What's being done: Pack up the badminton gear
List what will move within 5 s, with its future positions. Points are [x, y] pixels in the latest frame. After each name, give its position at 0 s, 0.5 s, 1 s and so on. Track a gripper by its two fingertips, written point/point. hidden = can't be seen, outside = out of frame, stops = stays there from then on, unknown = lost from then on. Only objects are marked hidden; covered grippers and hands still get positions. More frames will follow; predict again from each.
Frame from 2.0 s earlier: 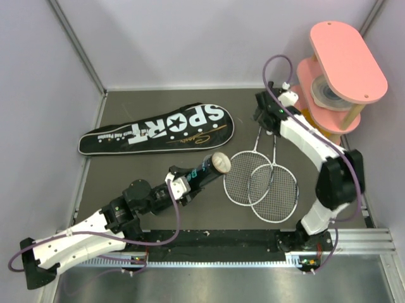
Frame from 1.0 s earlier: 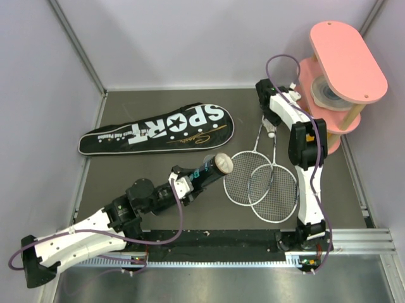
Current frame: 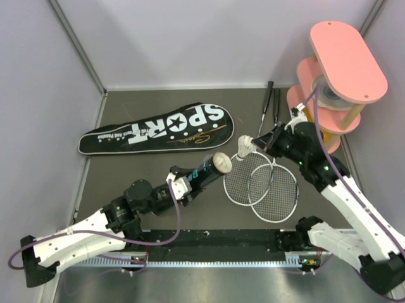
black shuttlecock tube: [189, 184] [189, 184] [190, 184] [190, 184] [189, 184] [188, 182] [167, 170] [149, 163] [148, 163] [153, 164] [178, 174]
white shuttlecock: [246, 146] [239, 151] [229, 155] [224, 162] hidden [218, 158] [186, 134] [152, 122] [150, 122] [159, 124] [204, 144]
clear round tube lid: [211, 162] [211, 162] [211, 162] [211, 162] [211, 162] hidden [211, 162] [211, 162] [212, 160] [217, 159] [235, 155]
robot's left gripper: [197, 171]/[205, 187] [198, 172]/[206, 188] [198, 172]/[206, 188] [198, 172]/[206, 188] [196, 172]/[205, 187] [195, 171]/[204, 186] [168, 155]/[183, 165] [143, 149]/[161, 154] [143, 149]/[161, 154] [147, 149]/[165, 155] [184, 160]/[196, 173]
robot's right gripper: [254, 140]/[254, 140] [251, 143]/[251, 143] [234, 145]/[234, 145] [228, 156]/[234, 155] [212, 162]/[219, 161] [245, 152]/[255, 152] [233, 152]/[246, 155] [202, 152]/[208, 152] [202, 161]/[207, 160] [210, 161]/[210, 161] [238, 151]/[238, 151]

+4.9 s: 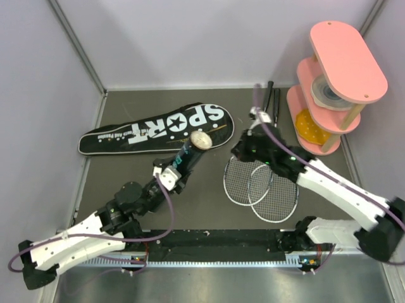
black shuttlecock tube: [176, 172] [192, 188] [195, 192] [194, 192] [194, 192] [194, 192] [194, 192] [194, 192] [193, 192] [189, 192] [184, 193]
white shuttlecock: [201, 140] [227, 171] hidden hidden hidden hidden hidden hidden hidden hidden hidden
clear round tube lid: [234, 153] [242, 170] [238, 175] [236, 176] [234, 177] [234, 177] [234, 178] [233, 179] [231, 180] [226, 181] [220, 181]
robot's left gripper: [179, 157]/[192, 170] [204, 179]/[210, 197] [205, 181]/[210, 199] [206, 182]/[210, 199] [205, 181]/[210, 199] [205, 182]/[210, 200] [205, 182]/[210, 200] [205, 182]/[210, 200] [205, 182]/[210, 200] [204, 181]/[208, 200] [199, 181]/[205, 199]
robot's right gripper: [233, 150]/[233, 150] [246, 168]/[246, 168] [230, 180]/[230, 180] [236, 176]/[236, 176] [227, 179]/[227, 179] [232, 179]/[232, 179] [227, 182]/[227, 182] [230, 184]/[230, 184] [226, 185]/[226, 185] [223, 184]/[223, 184] [214, 184]/[214, 184]

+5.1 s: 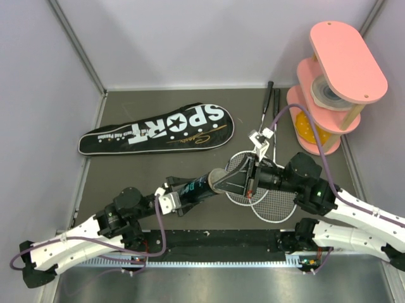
black shuttlecock tube: [182, 193] [177, 197] [181, 196] [183, 194] [189, 179] [189, 179] [189, 180] [184, 173] [159, 159] [143, 168] [137, 186]
clear round tube lid: [219, 181] [211, 185] [217, 187] [217, 183] [215, 151] [217, 149] [218, 152] [200, 131] [132, 120] hidden hidden
robot's left gripper: [198, 181]/[204, 199] [194, 184]/[200, 202] [194, 185]/[199, 203] [197, 181]/[202, 200] [194, 165]/[204, 181] [194, 165]/[204, 180] [194, 166]/[204, 181] [190, 164]/[201, 178] [147, 142]/[161, 135] [115, 187]/[115, 172] [115, 200]/[114, 186]
robot's right gripper: [212, 184]/[212, 184] [205, 187]/[205, 187] [200, 185]/[199, 185] [232, 180]/[230, 170] [238, 188]/[245, 178] [251, 145]/[252, 145] [214, 135]/[214, 135] [233, 137]/[236, 137] [250, 151]/[252, 151] [242, 160]/[244, 160] [236, 169]/[238, 168]

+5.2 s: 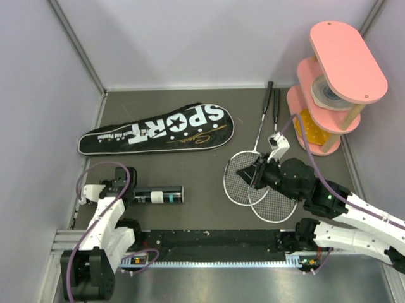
black shuttlecock tube: [134, 194] [135, 195] [135, 188] [135, 182] [135, 185] [134, 193] [133, 200] [132, 204] [131, 208] [131, 211] [131, 211]
clear round tube lid: hidden hidden hidden hidden hidden [85, 192] [83, 199] [81, 203] [80, 207] [79, 211] [79, 211]
black SPORT racket bag: [165, 131] [165, 131] [165, 131] [165, 131] [165, 131] [165, 131] [166, 134] [168, 142] [171, 150] [174, 155] [174, 147]
white-framed badminton racket: [252, 161] [252, 161] [252, 161] [252, 161] [252, 161] [252, 161] [254, 161] [259, 163] [264, 164] [267, 165] [267, 165]
robot's left gripper: [116, 203]/[116, 189] [116, 207]/[118, 187] [109, 186]/[114, 164] [133, 147]/[146, 134] [161, 109]/[176, 106] [164, 110]/[179, 108] [163, 116]/[177, 110] [169, 127]/[180, 120] [175, 134]/[188, 129] stops
robot's right gripper: [237, 170]/[239, 170] [240, 169]/[241, 169] [238, 171]/[240, 171] [229, 173]/[231, 173] [225, 168]/[227, 168] [220, 169]/[223, 169] [208, 161]/[216, 163] [197, 156]/[205, 162] [198, 145]/[206, 151] [204, 180]/[213, 185] [204, 169]/[213, 175]

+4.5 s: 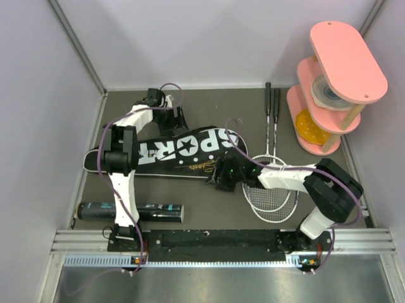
black SPORT racket bag: [175, 155] [174, 147] [173, 138] [169, 119] [187, 111] [190, 126] [194, 134] [202, 132] [209, 131] [204, 124] [202, 128]
robot's left gripper: [175, 136]/[188, 131] [175, 135]/[189, 131] [181, 127]/[184, 127] [172, 97]/[172, 97] [171, 86]/[171, 86] [170, 99]/[170, 99] [177, 107]/[177, 107] [169, 117]/[176, 104] [181, 124]/[185, 114] [191, 115]/[187, 105] [192, 107]/[192, 107]
robot's right gripper: [205, 182]/[215, 187] [205, 166]/[214, 172] [210, 144]/[218, 149] [206, 128]/[220, 132] [188, 124]/[207, 119] [199, 144]/[217, 139] [200, 138]/[209, 138] [213, 126]/[213, 126] [214, 120]/[215, 120] [215, 120]/[215, 120] [214, 135]/[214, 136]

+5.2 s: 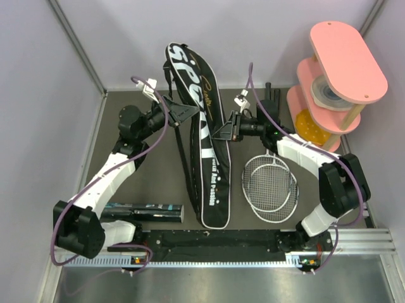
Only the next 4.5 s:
black SPORT racket bag: [202, 136] [206, 148] [208, 150] [203, 145] [203, 156] [204, 157] [205, 159] [204, 161] [208, 157] [207, 156]
robot's left gripper: [198, 108]/[198, 108] [202, 113]/[205, 111] [202, 122]/[209, 117] [207, 125]/[210, 122] [203, 117]/[203, 117] [200, 128]/[200, 128] [200, 129]/[200, 129] [196, 130]/[201, 127] [166, 135]/[182, 130] [178, 153]/[190, 145]
robot's right gripper: [212, 137]/[213, 137] [207, 142]/[208, 142] [208, 142]/[208, 143] [208, 140]/[208, 140] [207, 139]/[225, 138] [203, 148]/[224, 135] [195, 162]/[214, 146] [206, 147]/[207, 147] [216, 149]/[217, 149] [209, 148]/[209, 148]

